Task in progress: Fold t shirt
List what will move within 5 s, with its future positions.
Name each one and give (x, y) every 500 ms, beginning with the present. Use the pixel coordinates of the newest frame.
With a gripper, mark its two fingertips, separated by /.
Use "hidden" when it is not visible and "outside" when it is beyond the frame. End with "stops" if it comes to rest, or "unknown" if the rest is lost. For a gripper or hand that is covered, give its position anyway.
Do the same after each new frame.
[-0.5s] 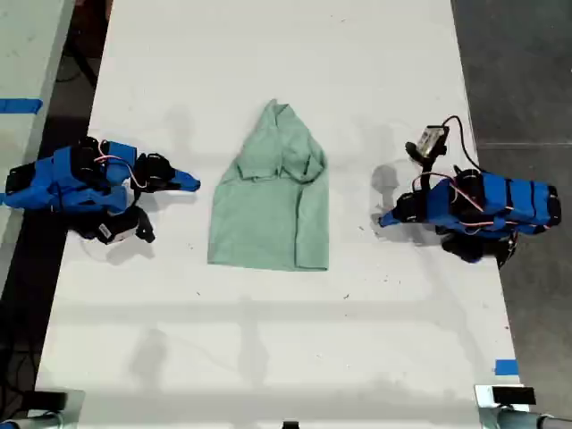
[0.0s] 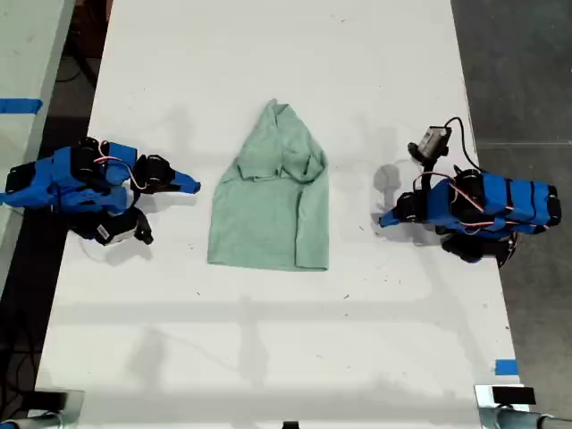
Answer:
robot's left gripper: (197, 192)/(197, 192) (206, 181)/(207, 181) (220, 208)/(227, 209) (215, 212)/(222, 213) (219, 210)/(220, 210) (266, 212)/(266, 212) (284, 219)/(291, 220) (271, 199)/(272, 199) (244, 195)/(244, 195) (206, 198)/(206, 198) (201, 197)/(201, 197)

